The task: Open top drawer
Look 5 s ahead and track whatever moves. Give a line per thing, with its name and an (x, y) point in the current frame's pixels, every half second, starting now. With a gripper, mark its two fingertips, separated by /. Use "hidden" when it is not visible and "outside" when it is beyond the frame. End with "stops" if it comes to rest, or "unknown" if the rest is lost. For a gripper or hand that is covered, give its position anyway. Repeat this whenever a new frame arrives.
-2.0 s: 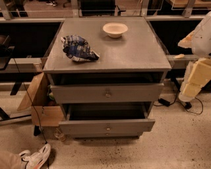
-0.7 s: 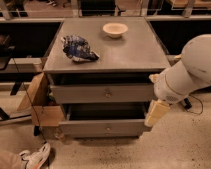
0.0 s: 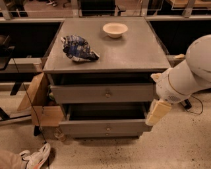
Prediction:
gray top drawer: (107, 88) (107, 88) (107, 88) (107, 88) (107, 88) (107, 89) (107, 89) (108, 93) (108, 96) stops
robot gripper with yellow fingers: (151, 76)/(149, 124) (142, 77)/(140, 120) (133, 78)/(131, 116) (124, 78)/(122, 112) (118, 77)/(115, 108) (116, 79)/(112, 104) (117, 84)/(112, 99) (116, 91)/(115, 100) (117, 96)/(117, 105) (119, 95)/(119, 108) (124, 90)/(124, 117)

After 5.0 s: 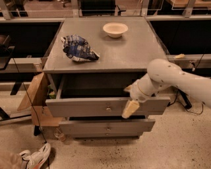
gray top drawer: (108, 96) (108, 97) (108, 98) (108, 101) (108, 104) (108, 104) (108, 105) stops
robot gripper with yellow fingers: (124, 90)/(124, 117) (129, 92)/(134, 130) (129, 98)/(133, 124) (129, 103)/(132, 117) (131, 109)/(133, 120) (130, 110)/(133, 122) (131, 111)/(133, 124) (129, 102)/(141, 134) (129, 100)/(144, 139) (131, 102)/(146, 145) (133, 110)/(144, 147)

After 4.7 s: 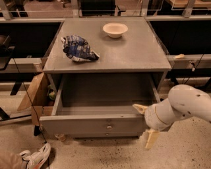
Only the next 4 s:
gray top drawer: (108, 105) (108, 107) (108, 108) (108, 110) (108, 113) (108, 115) (108, 115) (108, 116) (108, 119)
robot gripper with yellow fingers: (133, 105)/(147, 149) (133, 112)/(142, 147) (134, 116)/(138, 140) (134, 120)/(136, 134) (135, 124)/(137, 137) (136, 128)/(139, 141) (138, 128)/(148, 155) (140, 129)/(159, 168) (143, 134)/(163, 168)

